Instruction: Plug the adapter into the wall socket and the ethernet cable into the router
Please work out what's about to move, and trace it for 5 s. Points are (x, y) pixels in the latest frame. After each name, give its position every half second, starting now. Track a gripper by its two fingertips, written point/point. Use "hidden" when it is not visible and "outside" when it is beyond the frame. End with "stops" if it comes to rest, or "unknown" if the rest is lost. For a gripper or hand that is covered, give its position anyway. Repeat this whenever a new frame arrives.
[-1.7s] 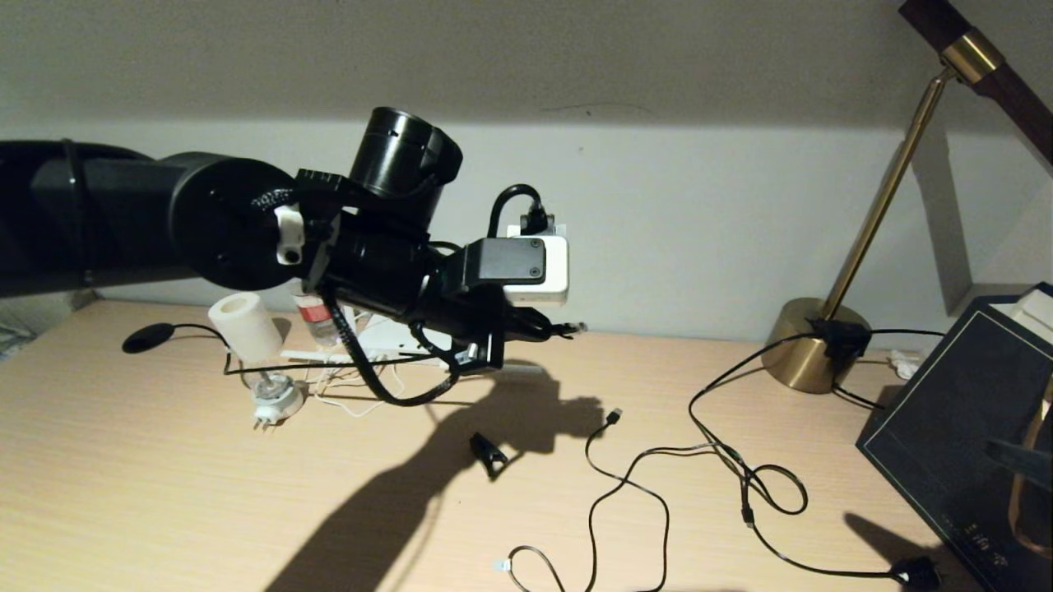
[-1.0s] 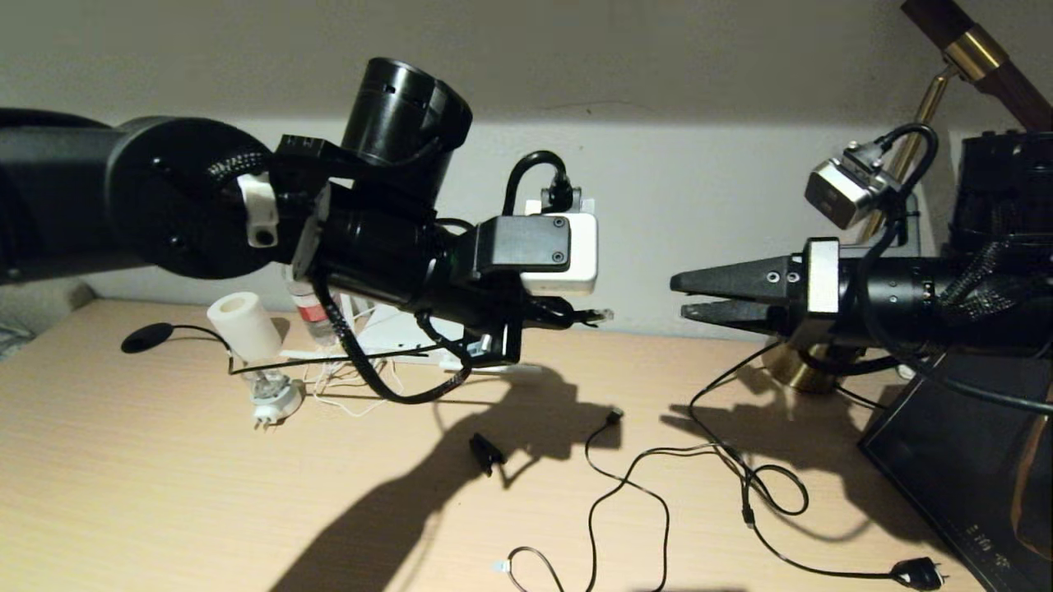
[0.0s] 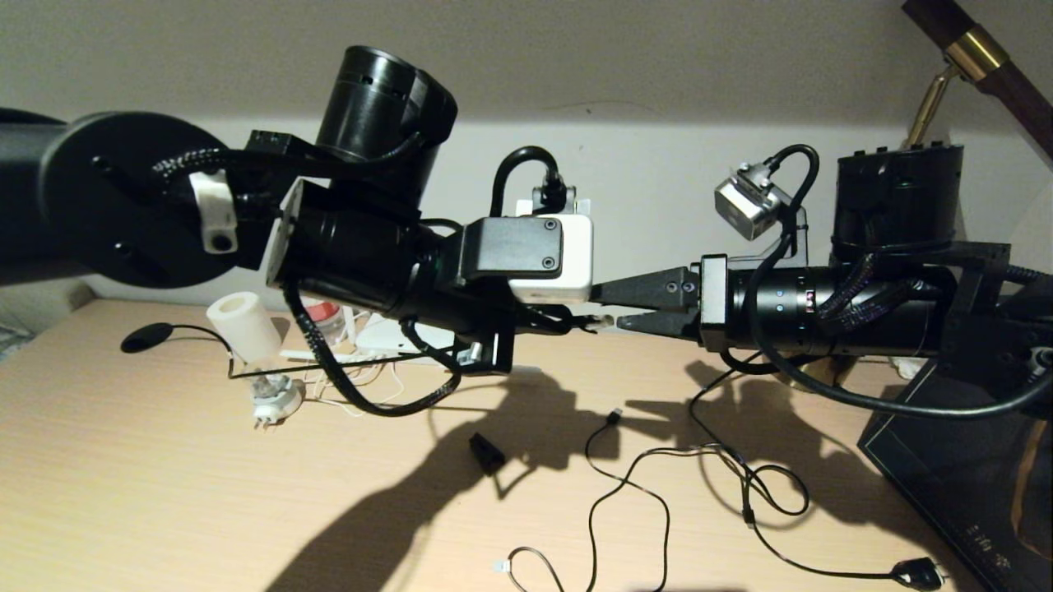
robot's left gripper: (560, 303)/(560, 308) (565, 305)/(565, 310) (567, 306)/(566, 311) (570, 307)/(570, 312) (574, 308)/(574, 313) (576, 310)/(576, 315) (575, 310)/(575, 315) (575, 310)/(575, 316) (576, 307)/(575, 313) (576, 308)/(576, 313) (560, 285)/(559, 357)
robot's right gripper: (580, 297)/(612, 325) (574, 301)/(607, 329) (584, 315)/(596, 325) (585, 323)/(588, 325) (586, 324)/(589, 326) (581, 319)/(592, 328) (573, 312)/(599, 332) (582, 321)/(594, 330) (589, 329)/(592, 332) stops

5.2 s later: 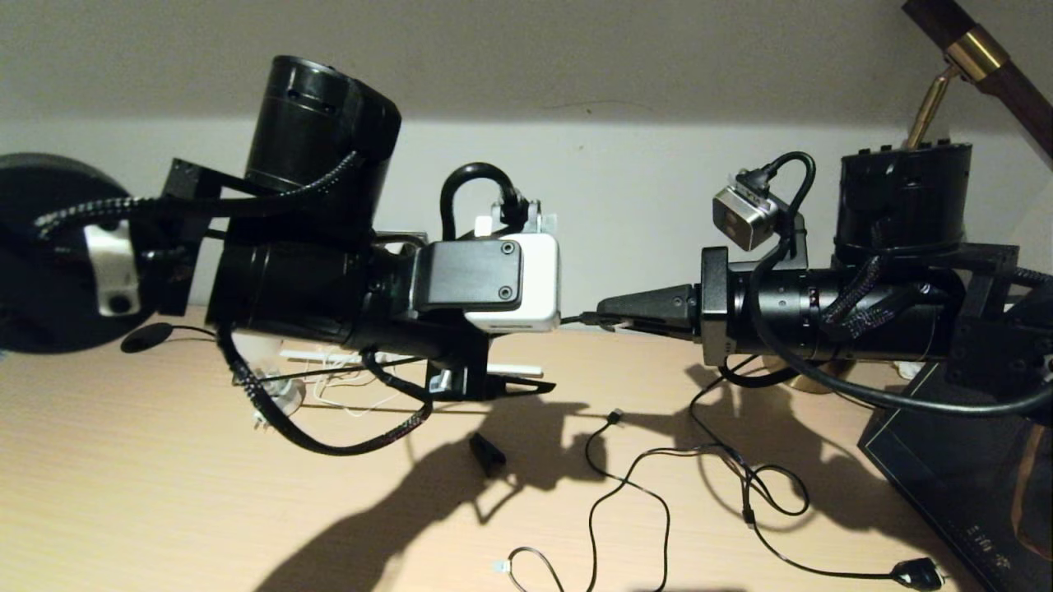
black ethernet cable: (375, 347) (340, 299) (323, 284) (311, 279) (296, 268) (296, 270) (299, 278) (303, 285) (285, 308) (236, 354) (199, 421)
robot's left gripper: (544, 275)/(545, 365) (542, 140)/(572, 275) (556, 106)/(590, 271) (566, 95)/(599, 260) (581, 94)/(612, 250) (587, 127)/(608, 237) (599, 183)/(601, 189) (603, 187)/(604, 192) (537, 223)/(539, 229) (386, 193)/(389, 196) (301, 322)/(303, 323)
robot's right gripper: (592, 314)/(595, 319) (582, 246)/(583, 259) (619, 191)/(618, 206) (621, 192)/(619, 208) (613, 198)/(612, 213) (612, 198)/(611, 214) (612, 198)/(611, 214) (612, 198)/(610, 214) (654, 152)/(642, 248) (816, 226)/(812, 234) outside

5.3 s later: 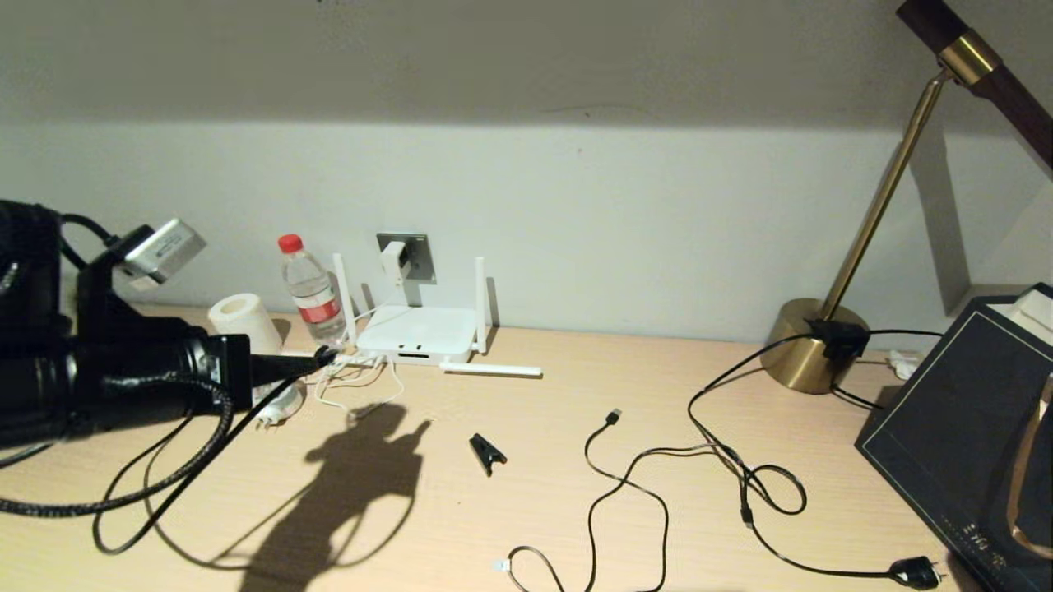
black ethernet cable: (191, 452) (209, 460) (213, 467) (216, 472) (221, 463) (225, 455) stops
robot's left gripper: (291, 350)/(293, 350) (318, 367)/(321, 366) (327, 384)/(330, 383) (339, 396)/(341, 396) (355, 392)/(358, 391) (365, 379)/(368, 379) (368, 376)/(370, 376) (359, 379)/(362, 379) (357, 372)/(360, 372) (366, 367)/(369, 367) (374, 367)/(376, 367)

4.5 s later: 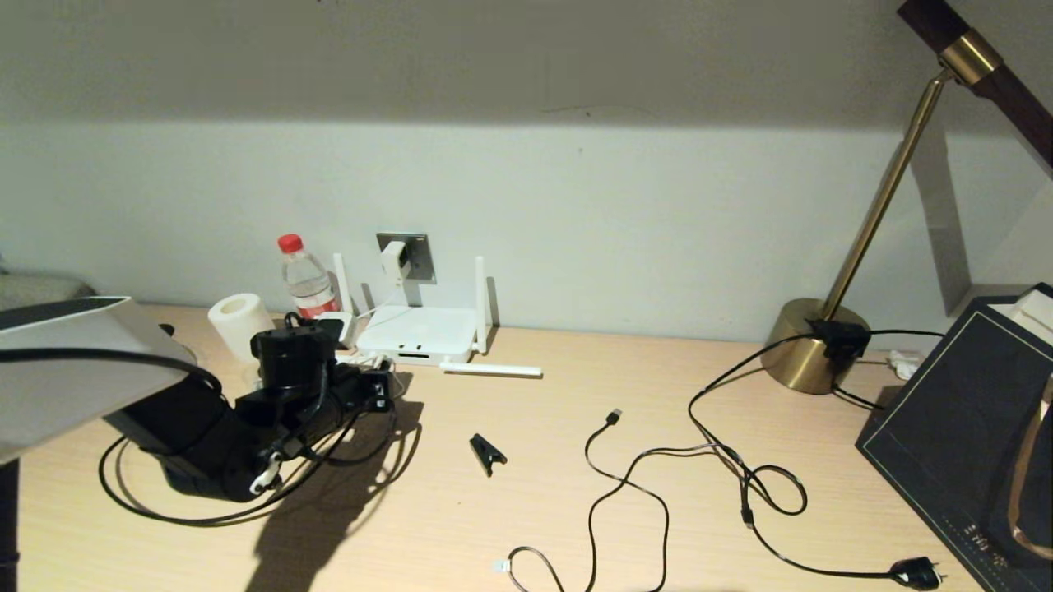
robot's left gripper: (366, 367)/(369, 368) (374, 366)/(377, 366) (378, 364)/(380, 364) (380, 362)/(383, 362) (380, 362)/(382, 362) (380, 362)/(382, 362) (382, 360)/(384, 360) stops

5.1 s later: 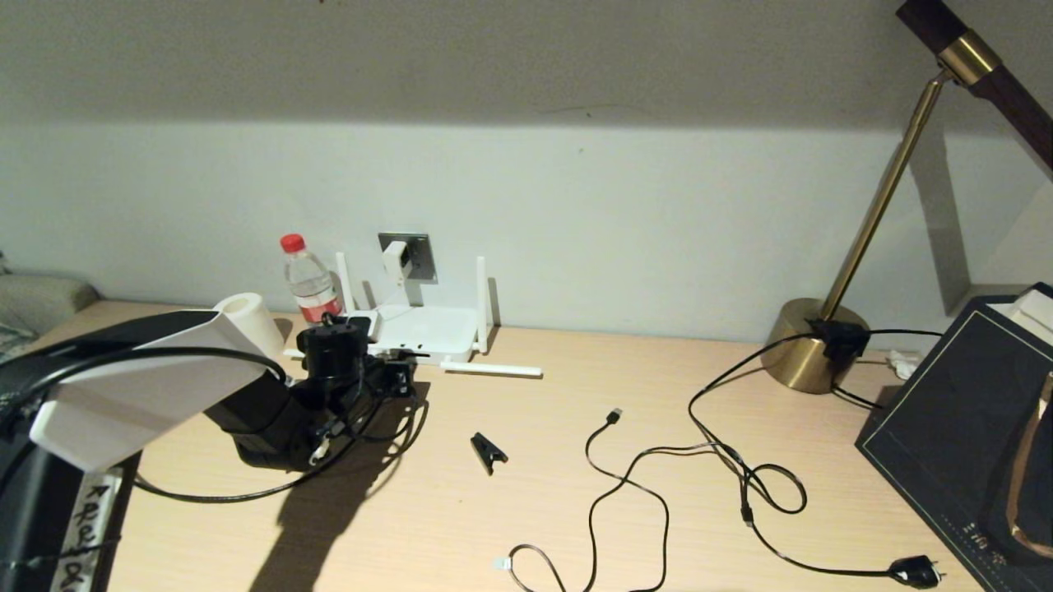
robot's left gripper: (387, 355)/(389, 355) (388, 354)/(391, 354) (390, 350)/(392, 350) (389, 350)/(391, 350) (373, 354)/(406, 355) (361, 359)/(413, 362) (347, 334)/(416, 341) (262, 279)/(307, 282) (100, 565)/(103, 565) outside outside

